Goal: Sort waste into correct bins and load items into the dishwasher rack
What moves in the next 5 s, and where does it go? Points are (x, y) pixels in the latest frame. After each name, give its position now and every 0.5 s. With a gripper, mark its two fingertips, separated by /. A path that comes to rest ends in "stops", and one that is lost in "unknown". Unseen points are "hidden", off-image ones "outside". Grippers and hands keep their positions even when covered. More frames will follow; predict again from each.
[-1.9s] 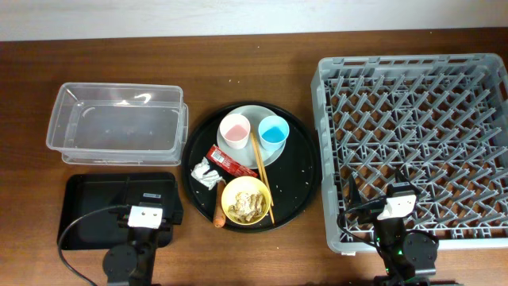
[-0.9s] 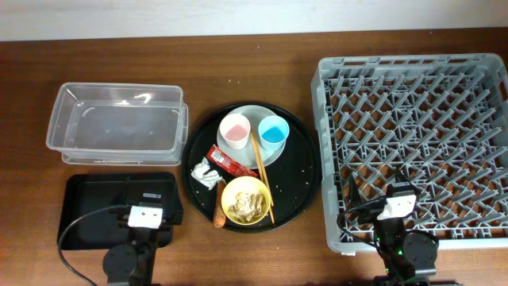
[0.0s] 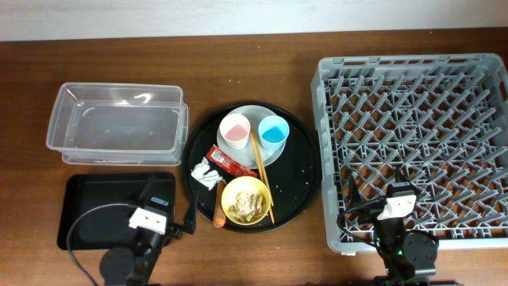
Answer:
orange carrot: (220, 204) (220, 204) (220, 204) (220, 204) (220, 203) (220, 203) (214, 199) (190, 185) (123, 198) (91, 235) (94, 235)
robot's left gripper: (152, 175)/(194, 189) (144, 148)/(188, 156) (177, 160)/(188, 157) (198, 197)/(209, 196) (208, 215)/(224, 215) (210, 214)/(224, 214) (214, 215)/(223, 215) (199, 195)/(208, 194) (116, 213)/(123, 206) (99, 245)/(103, 236) (100, 248)/(107, 229)

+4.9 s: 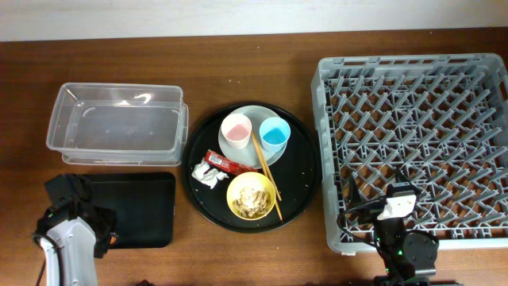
yellow bowl: (251, 196) (251, 196) (251, 196) (251, 196) (251, 196) (252, 195) (253, 194) (208, 190) (155, 188) (127, 195) (108, 195)
rice and food scraps: (252, 202) (252, 202) (252, 202) (252, 202) hidden hidden hidden hidden (154, 196) (122, 203) (105, 208)
robot's left gripper: (101, 245)/(106, 231) (108, 197)/(118, 182) (234, 160)/(252, 164) (269, 177)/(286, 185) (276, 199)/(290, 207) (271, 202)/(283, 208) (275, 203)/(275, 203) (259, 179)/(259, 179) (176, 179)/(176, 179) (140, 180)/(140, 180) (107, 189)/(107, 189)

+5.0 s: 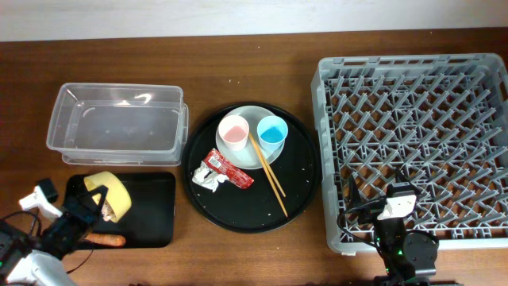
yellow bowl: (108, 195) (108, 184) (106, 188) (108, 185) (123, 183) (192, 187) (249, 191) (257, 200) (260, 203) stops
robot's left gripper: (107, 189)/(107, 189) (102, 180)/(102, 180) (99, 183)/(99, 183) (98, 180)/(98, 180) (100, 180)/(100, 180) (204, 161)/(204, 161) (266, 191)/(266, 191) (263, 198)/(276, 203) (194, 176)/(218, 175) (189, 180)/(212, 178) (198, 180)/(213, 180)

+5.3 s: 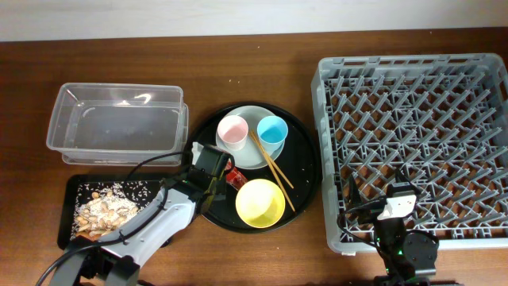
red wrapper: (228, 170) (228, 170) (228, 170) (228, 170) (228, 170) (226, 172) (223, 175) hidden hidden hidden (156, 133)
robot's left gripper: (205, 180)/(206, 180) (165, 141)/(165, 141) (115, 138)/(138, 124) (160, 163)/(196, 148) (215, 173)/(231, 168) (219, 180)/(228, 176) (224, 178)/(224, 178) (187, 147)/(187, 147) (125, 136)/(131, 130) (186, 129)/(204, 120) (211, 113)/(228, 108)

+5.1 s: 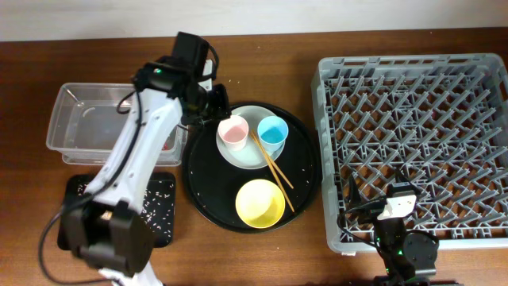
pink cup: (233, 132) (234, 132) (234, 134) (234, 123) (258, 116) (298, 137) (309, 146) (311, 141) (355, 135) (376, 147) (366, 168)
robot's left gripper: (213, 116)/(230, 112) (219, 131)/(233, 128) (226, 139)/(230, 139) (219, 138)/(219, 138) (251, 114)/(251, 114) (298, 142)/(298, 142) (306, 148)/(306, 148) (304, 149)/(305, 149) (227, 111)/(234, 109) (226, 127)/(246, 128) (219, 127)/(253, 129)
robot's right gripper: (352, 176)/(393, 171) (352, 176)/(393, 171) (352, 176)/(393, 171) (350, 176)/(391, 171) (334, 203)/(366, 178) (309, 181)/(320, 160) (309, 170)/(312, 148) (310, 162)/(312, 148) (322, 147)/(332, 142) (370, 165)/(391, 167) (359, 172)/(377, 174)

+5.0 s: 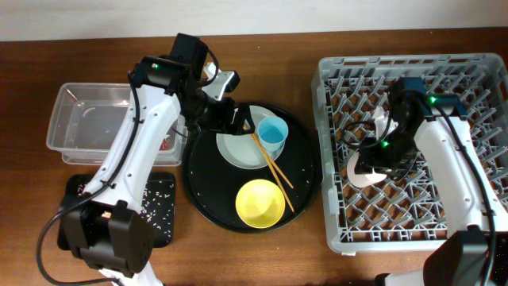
pink cup: (366, 168) (351, 181) stops
blue cup: (272, 133) (272, 133) (272, 134) (271, 135) (264, 107) (291, 107) (317, 123) (320, 123) (320, 119) (344, 115) (367, 112)
robot's left gripper: (219, 127)/(253, 129) (222, 126)/(255, 130) (247, 120)/(269, 123) (261, 135)/(261, 135) (264, 109)/(264, 109) (290, 105)/(290, 105) (307, 118)/(307, 118) (312, 123)/(312, 123) (309, 126)/(310, 127) (267, 105)/(278, 108) (251, 107)/(264, 109)
robot's right gripper: (359, 172)/(377, 174) (347, 175)/(384, 180) (346, 175)/(384, 180) (346, 175)/(384, 180) (348, 176)/(386, 181) (323, 150)/(328, 136) (323, 141)/(321, 125) (320, 137)/(320, 125) (320, 132)/(320, 119) (342, 120)/(354, 118) (353, 123)/(369, 124)

